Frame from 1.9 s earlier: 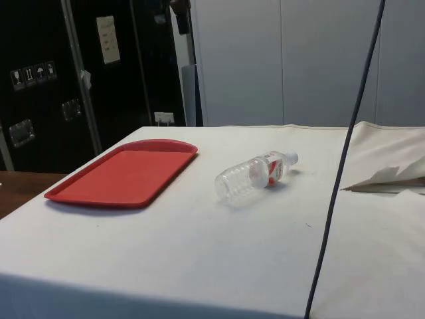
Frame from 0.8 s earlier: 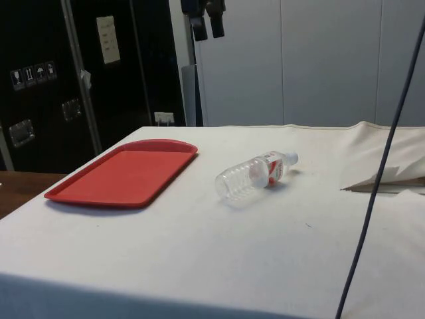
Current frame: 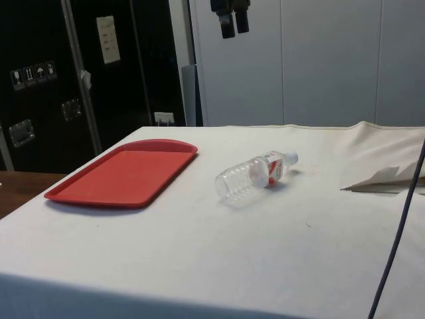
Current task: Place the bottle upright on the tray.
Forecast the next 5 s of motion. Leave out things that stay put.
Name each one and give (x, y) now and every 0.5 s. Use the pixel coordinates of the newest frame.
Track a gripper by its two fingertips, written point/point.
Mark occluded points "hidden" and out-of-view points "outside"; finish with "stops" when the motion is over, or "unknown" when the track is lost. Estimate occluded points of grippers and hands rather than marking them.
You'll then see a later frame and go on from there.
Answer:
black two-finger gripper: (228, 37)/(244, 32) (245, 35)/(258, 28) (262, 34)/(273, 25) (265, 40)/(278, 31) (268, 46)/(282, 36) (269, 52)/(287, 40) (272, 60)/(293, 47) (274, 65)/(296, 50) (274, 66)/(296, 51) (270, 72)/(293, 57) (266, 80)/(291, 65)

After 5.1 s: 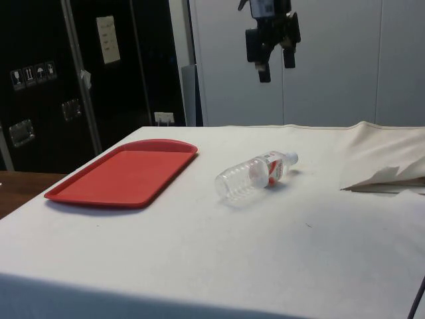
black two-finger gripper: (265, 82)/(290, 67) (261, 96)/(289, 82) (258, 100)/(290, 86) (256, 106)/(290, 94) (254, 113)/(291, 101) (254, 121)/(293, 110) (254, 127)/(295, 116) (254, 132)/(296, 122) (255, 138)/(297, 128) (254, 144)/(298, 135) (254, 150)/(297, 144)

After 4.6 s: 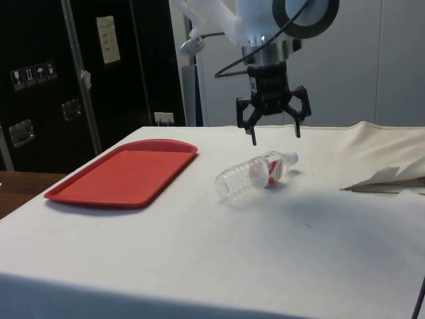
black two-finger gripper: (254, 145)/(298, 137) (254, 151)/(297, 145) (253, 157)/(296, 154) (253, 159)/(296, 157) (255, 159)/(298, 156) (256, 158)/(299, 156) (257, 154)/(299, 153) (257, 150)/(299, 150) (257, 147)/(299, 148) stops

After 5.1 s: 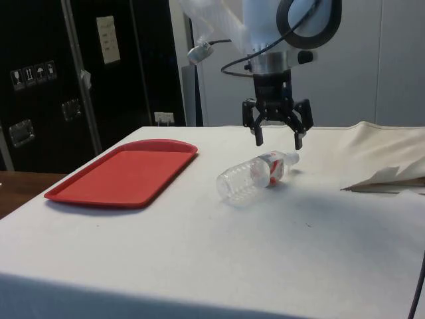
black two-finger gripper: (260, 146)/(298, 150) (259, 146)/(298, 150) (259, 146)/(297, 151) (260, 148)/(297, 152) (261, 150)/(298, 155) (263, 153)/(299, 157) (263, 152)/(300, 158) (264, 151)/(301, 159) (263, 150)/(299, 158) (261, 148)/(296, 157) (259, 146)/(295, 156)

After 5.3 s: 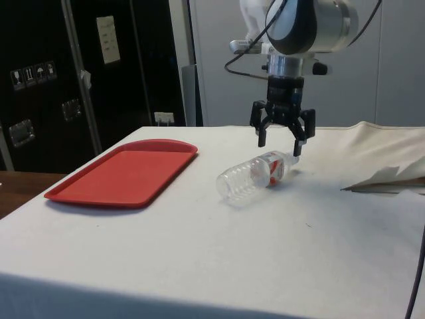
black two-finger gripper: (261, 147)/(296, 156) (260, 146)/(295, 155) (259, 145)/(294, 154) (257, 147)/(292, 155) (255, 150)/(291, 157) (254, 154)/(290, 160) (251, 157)/(287, 164) (250, 161)/(286, 168) (253, 164)/(288, 171) (251, 166)/(287, 176) (247, 166)/(282, 177)

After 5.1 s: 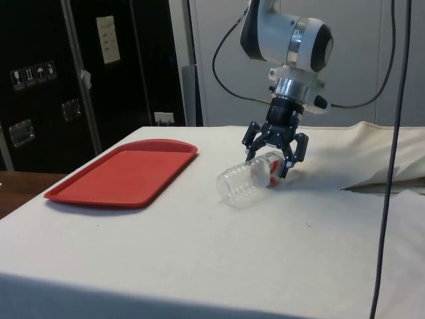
clear plastic water bottle: (257, 175) (256, 175) (256, 175) (254, 174) (249, 169) (242, 160) (233, 149) (225, 137) (217, 123) (210, 109) (206, 103)
black two-finger gripper: (246, 165)/(282, 177) (249, 167)/(279, 178) (251, 168)/(276, 179) (252, 167)/(272, 178) (248, 164)/(264, 174) (242, 156)/(255, 165) (233, 145)/(246, 154) (225, 133)/(238, 143) (218, 119)/(231, 128) (210, 105)/(224, 115) (207, 98)/(220, 108)

